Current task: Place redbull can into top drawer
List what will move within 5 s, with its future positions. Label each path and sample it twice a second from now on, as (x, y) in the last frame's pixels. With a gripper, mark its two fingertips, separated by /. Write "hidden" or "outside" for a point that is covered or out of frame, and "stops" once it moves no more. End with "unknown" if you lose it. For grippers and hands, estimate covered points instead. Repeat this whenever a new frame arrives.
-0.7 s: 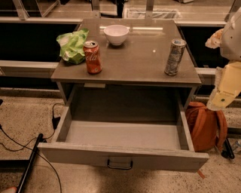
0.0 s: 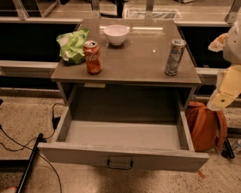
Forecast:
silver Red Bull can: (175, 57) (175, 57) (175, 57) (175, 57) (175, 57) (175, 57) (175, 57) (174, 57) (171, 60) (169, 64) (167, 74)
robot gripper: (211, 107)/(210, 48) (207, 106)/(209, 66) (202, 106)/(207, 85) (196, 100)/(205, 90) (186, 84)/(200, 67) (176, 68)/(195, 45) (168, 61)/(185, 39) (162, 58)/(174, 43) (162, 57)/(168, 47) (162, 59)/(163, 52) (159, 70)/(160, 62)

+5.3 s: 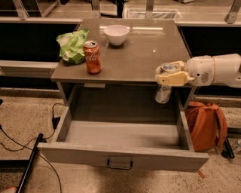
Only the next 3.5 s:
silver Red Bull can: (165, 83) (165, 87) (169, 96) (172, 104) (172, 108) (171, 112) (170, 114) (169, 114)
robot gripper: (157, 79)/(158, 70) (157, 83)/(157, 74) (161, 94)/(162, 85) (165, 103)/(166, 94) (165, 108)/(165, 99) (165, 112)/(165, 103) (165, 116)/(165, 103) (166, 119)/(165, 100)

